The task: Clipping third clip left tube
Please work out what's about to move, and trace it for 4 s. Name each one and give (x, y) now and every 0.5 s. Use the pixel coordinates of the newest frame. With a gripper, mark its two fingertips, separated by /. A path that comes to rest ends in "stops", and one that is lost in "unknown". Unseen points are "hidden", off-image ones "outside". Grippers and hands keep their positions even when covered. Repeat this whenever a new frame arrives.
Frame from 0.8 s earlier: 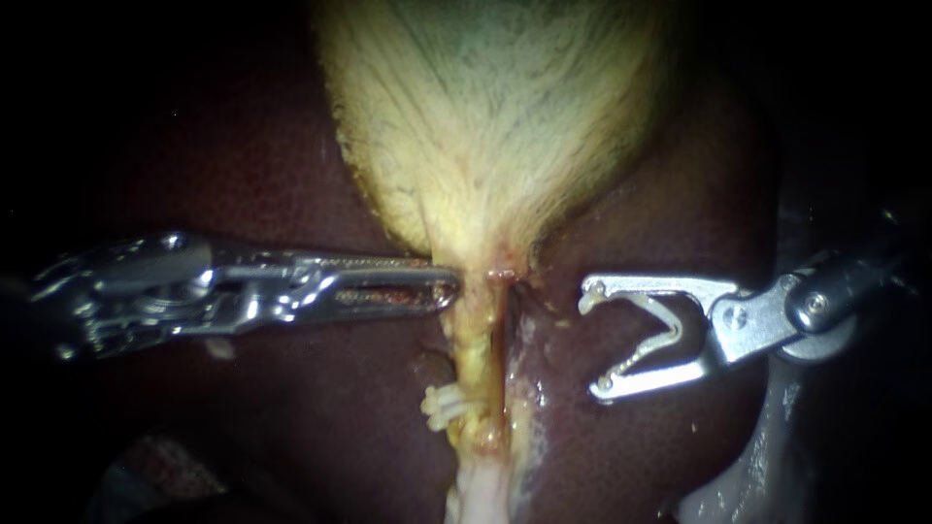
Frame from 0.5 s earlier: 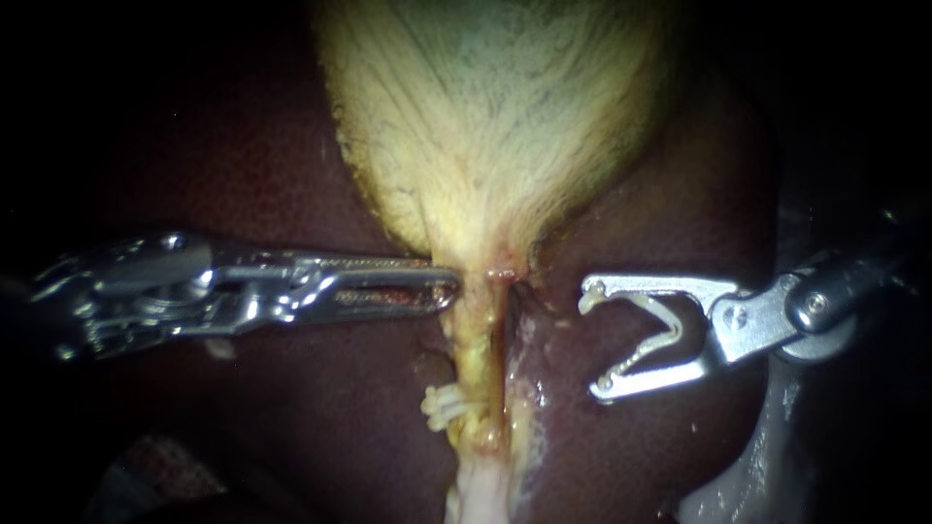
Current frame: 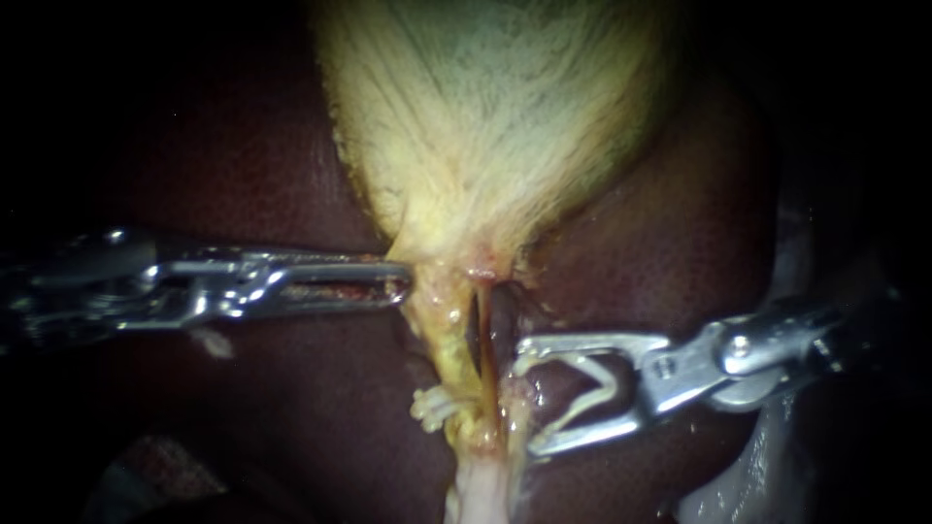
white surgical clip: (569, 396) (529, 381) (488, 365) (465, 380) (435, 390) (430, 388) (425, 385) stops
yellowish duct tube: (450, 352) (439, 351) (428, 351) stops
pair of closed white clips: (440, 406) (437, 408) (434, 409) (433, 412) (431, 418) stops
left gripper: (412, 281)/(406, 288) (398, 283)/(392, 290) (383, 285)/(377, 293) (384, 295)/(379, 301) (393, 294)/(387, 301) (395, 295)/(389, 301) stops
right gripper: (520, 346)/(530, 453) (484, 336)/(490, 433) (449, 326)/(450, 413) (433, 336)/(424, 425) (393, 348)/(400, 442) (388, 347)/(395, 438) (383, 347)/(389, 433) (379, 346)/(383, 428) (375, 368)/(377, 399)

